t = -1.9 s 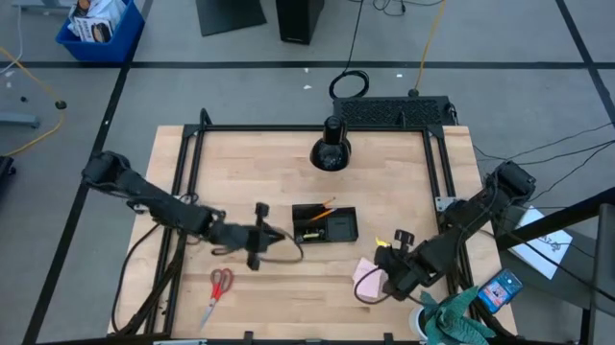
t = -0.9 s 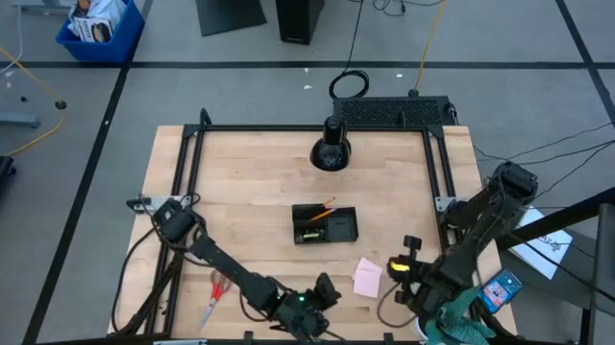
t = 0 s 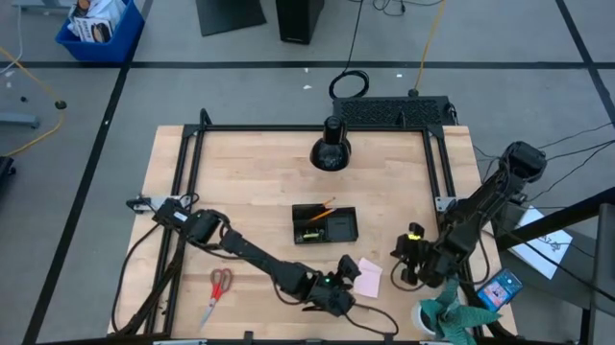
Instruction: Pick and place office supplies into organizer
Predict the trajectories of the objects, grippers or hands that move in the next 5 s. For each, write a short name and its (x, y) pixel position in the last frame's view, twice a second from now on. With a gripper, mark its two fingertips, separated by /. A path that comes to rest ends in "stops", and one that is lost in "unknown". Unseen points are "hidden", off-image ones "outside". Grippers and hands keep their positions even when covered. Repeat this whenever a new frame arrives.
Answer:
pink sticky notes: (367, 278) (366, 278) (368, 278) (370, 279) (372, 279) (370, 279) (369, 278) (366, 274) (365, 244) (351, 222) (347, 224)
robot's left gripper: (362, 273)/(353, 286) (362, 280)/(351, 292) (361, 280)/(349, 288) (363, 273)/(351, 283) (365, 268)/(353, 279) (363, 268)/(355, 276) (361, 272)/(360, 273) (363, 265)/(362, 265) (359, 238)/(358, 240) (342, 217)/(342, 219) (336, 218)/(336, 220)
robot's right gripper: (390, 255)/(390, 255) (388, 261)/(388, 261) (386, 265)/(386, 265) (382, 264)/(382, 264) (374, 269)/(374, 269) stops

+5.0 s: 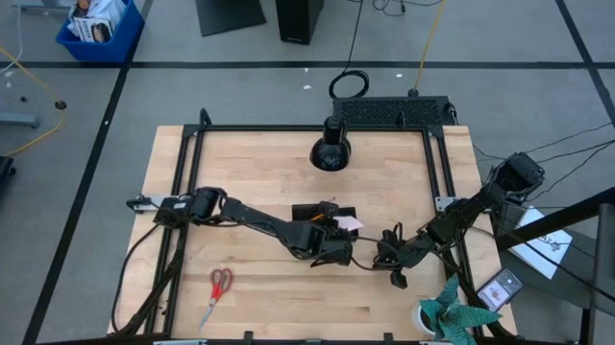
robot's left gripper: (336, 218)/(336, 220) (333, 220)/(333, 223) (334, 221)/(332, 231) (334, 220)/(333, 231) (322, 239)/(320, 252) (289, 280)/(289, 283) (277, 278)/(277, 280) (275, 275)/(275, 277) (276, 279)/(276, 281) (276, 279)/(276, 281) (266, 275)/(266, 276)
robot's right gripper: (372, 269)/(372, 269) (372, 269)/(372, 269) (372, 269)/(372, 269) (372, 269)/(372, 269) (369, 265)/(369, 265) (360, 251)/(360, 251) (350, 233)/(350, 233) (340, 227)/(340, 227) (338, 226)/(338, 226) (334, 223)/(334, 223) (343, 234)/(341, 229)

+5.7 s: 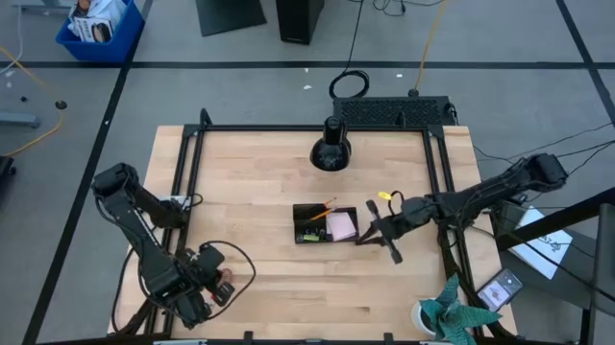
red-handled scissors: (216, 293) (216, 293) (216, 293) (216, 293) (216, 293) (218, 293) (225, 284) (240, 257) (273, 235) (309, 213) (316, 203)
robot's left gripper: (223, 273)/(223, 273) (219, 278)/(220, 279) (218, 282)/(225, 287) (217, 276)/(229, 283) (215, 277)/(226, 282) (222, 277)/(229, 282) (232, 275)/(233, 277) (258, 248)/(258, 248) (275, 222)/(276, 223) (318, 214)/(318, 216) (323, 197)/(323, 198)
robot's right gripper: (355, 243)/(355, 243) (363, 230)/(363, 230) stops

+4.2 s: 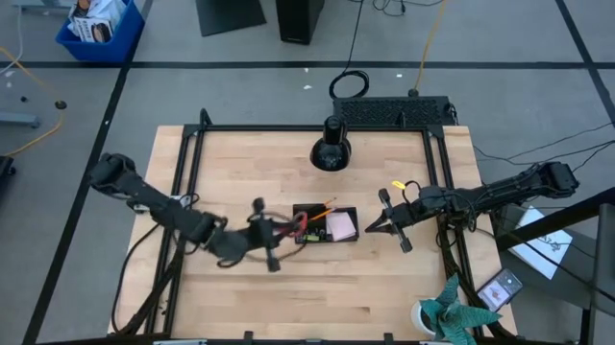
red-handled scissors: (289, 231) (315, 206) (316, 202) (318, 203) stops
robot's left gripper: (298, 225)/(298, 226) (322, 200)/(322, 201) (325, 197)/(325, 198) (326, 197)/(326, 197) (333, 200)/(333, 201) (332, 200)/(332, 201) (327, 204)/(327, 205) (327, 210)/(328, 211) (328, 204)/(328, 205) (327, 204)/(327, 206) (326, 205)/(328, 211)

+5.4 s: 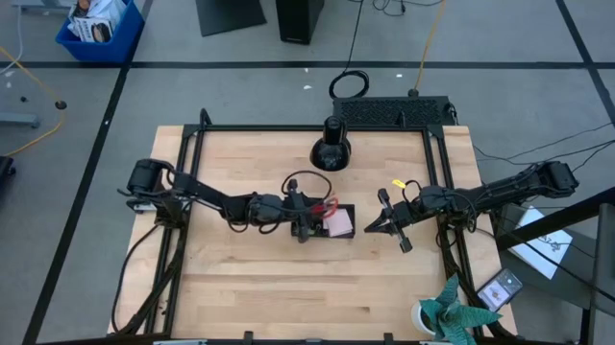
robot's left gripper: (324, 202)/(327, 211) (323, 195)/(325, 201) (320, 193)/(322, 199) (289, 189)/(290, 194) (261, 197)/(261, 198) (250, 203)/(250, 203) (247, 202)/(247, 202) (247, 205)/(247, 205) stops
robot's right gripper: (365, 229)/(365, 229) (365, 229)/(365, 229) (365, 229)/(365, 229) (364, 223)/(364, 223) (377, 203)/(377, 203) (381, 199)/(381, 199) (379, 196)/(379, 196) (379, 197)/(379, 197) (382, 193)/(382, 193) (383, 193)/(383, 193) (384, 199)/(384, 199)

